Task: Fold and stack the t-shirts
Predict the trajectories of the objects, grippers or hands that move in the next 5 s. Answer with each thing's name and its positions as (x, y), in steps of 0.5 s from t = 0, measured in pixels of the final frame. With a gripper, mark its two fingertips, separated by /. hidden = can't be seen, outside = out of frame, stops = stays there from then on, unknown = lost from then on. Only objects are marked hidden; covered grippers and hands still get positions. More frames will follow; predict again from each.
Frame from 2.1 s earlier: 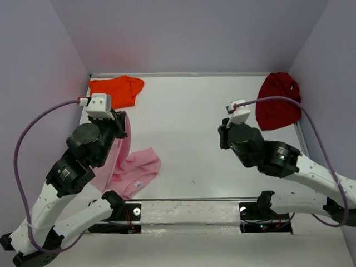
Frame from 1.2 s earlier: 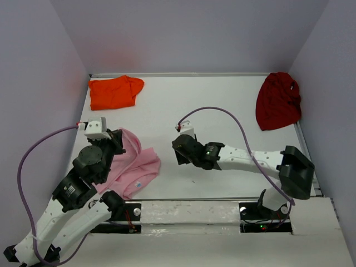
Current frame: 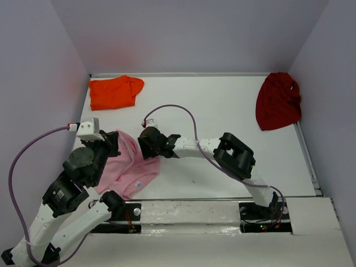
pink t-shirt: (127, 166) (126, 166) (133, 163) (161, 153) (173, 144) (178, 140) (189, 139) (188, 135) (181, 127) (197, 123) (194, 140)
robot's left gripper: (118, 131)/(118, 131) (114, 129)/(114, 129) (115, 130)/(115, 130) (121, 127)/(121, 127) (106, 112)/(106, 112) (99, 102)/(99, 102) (87, 103)/(87, 103) (120, 96)/(120, 96) (120, 80)/(120, 80) (82, 103)/(82, 103) (95, 93)/(95, 93)
robot's right gripper: (143, 154)/(153, 150) (148, 153)/(148, 153) (163, 134)/(163, 134) (196, 119)/(196, 119) (258, 99)/(258, 99) (294, 104)/(294, 104) (309, 96)/(309, 96) (258, 75)/(258, 75) (242, 67)/(242, 67) (294, 79)/(294, 79) (295, 68)/(295, 68)

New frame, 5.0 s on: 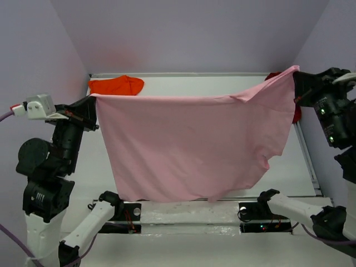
pink t-shirt: (192, 142) (187, 126) (196, 89) (198, 120) (186, 135) (184, 119) (177, 110) (179, 111) (180, 111) (184, 129) (188, 141)
robot's left gripper: (95, 93)/(95, 93) (119, 72)/(119, 72) (92, 78)/(92, 78) (85, 83)/(85, 83) (115, 79)/(115, 79) (119, 83)/(119, 83) (129, 89)/(129, 89) (132, 98)/(132, 98) (139, 112)/(139, 112) (151, 118)/(151, 118) (82, 129)/(82, 129)
robot's right gripper: (295, 68)/(295, 68) (237, 46)/(237, 46) (276, 50)/(276, 50) (315, 58)/(315, 58) (245, 53)/(245, 53) (237, 64)/(237, 64) (225, 83)/(225, 83) (221, 94)/(221, 94) (215, 110)/(215, 110) (219, 119)/(219, 119) (279, 110)/(279, 110)

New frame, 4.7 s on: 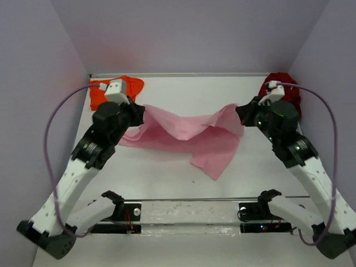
pink t-shirt: (187, 135) (188, 144) (188, 145) (187, 123) (194, 109) (195, 122) (189, 131) (183, 148) (181, 147) (180, 150) (180, 154)
robot's left gripper: (142, 106)/(142, 106) (81, 131)/(81, 131) (90, 84)/(90, 84) (113, 82)/(113, 82) (84, 102)/(84, 102) (90, 90)/(90, 90) (120, 70)/(120, 70) (135, 112)/(135, 112) (134, 107)/(134, 107) (128, 96)/(128, 96) (135, 116)/(135, 116)
robot's right gripper: (235, 108)/(235, 108) (288, 103)/(288, 103) (276, 45)/(276, 45) (247, 64)/(247, 64) (293, 74)/(293, 74) (298, 51)/(298, 51) (229, 56)/(229, 56) (226, 98)/(226, 98) (226, 100)/(226, 100) (233, 111)/(233, 111) (231, 128)/(231, 128)

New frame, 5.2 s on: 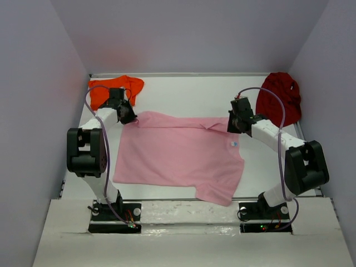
robot's left gripper: (135, 120)/(135, 120) (130, 124)/(130, 124) (122, 126)/(122, 126) (115, 139)/(127, 131) (119, 127)/(131, 120) (121, 121)/(133, 114) (125, 121)/(136, 115) (127, 128)/(137, 122) (123, 130)/(134, 124) (123, 123)/(135, 118) (123, 119)/(135, 115)
robot's right gripper: (231, 129)/(231, 129) (230, 130)/(230, 130) (230, 131)/(230, 131) (230, 131)/(230, 131) (229, 130)/(229, 130) (226, 141)/(231, 142) (221, 131)/(230, 132) (216, 129)/(224, 130) (215, 126)/(222, 128) (213, 124)/(221, 126) (216, 116)/(223, 118)

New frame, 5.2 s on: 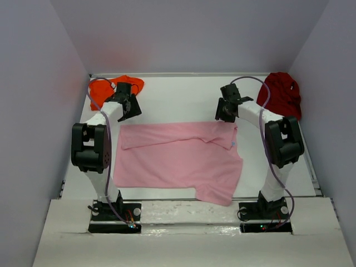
pink t-shirt: (180, 159) (180, 159) (180, 158) (181, 155) (184, 152) (186, 147) stops
robot's left gripper: (125, 119)/(137, 114) (124, 122)/(137, 119) (124, 128)/(137, 125) (125, 128)/(138, 126) (127, 121)/(139, 119) (129, 117)/(141, 115) (124, 109)/(137, 106) (125, 120)/(139, 116) (130, 130)/(144, 127) (136, 139)/(149, 135) (139, 138)/(151, 134)
robot's right gripper: (218, 119)/(225, 120) (221, 123)/(228, 125) (220, 127)/(226, 129) (220, 123)/(226, 124) (225, 114)/(232, 116) (225, 108)/(231, 110) (230, 104)/(236, 106) (227, 114)/(234, 116) (222, 141)/(229, 142) (221, 156)/(229, 157) (214, 143)/(221, 144)

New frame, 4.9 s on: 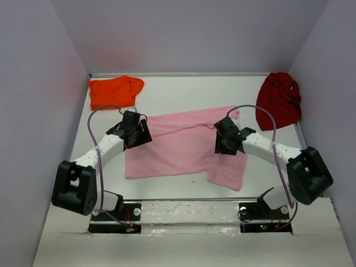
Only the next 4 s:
pink t-shirt: (188, 146) (188, 146) (188, 146) (187, 145) (185, 141) (186, 136) stops
robot's left gripper: (138, 143)/(150, 139) (141, 114)/(153, 111) (138, 124)/(150, 120) (139, 124)/(151, 121) (140, 117)/(151, 114) (140, 115)/(151, 113) (134, 112)/(146, 109) (127, 107)/(141, 104) (132, 121)/(145, 119)
robot's right gripper: (217, 151)/(225, 152) (210, 116)/(218, 117) (220, 119)/(228, 120) (219, 113)/(226, 114) (222, 110)/(229, 111) (223, 103)/(230, 105) (224, 97)/(231, 99) (224, 114)/(232, 116) (228, 164)/(235, 166)

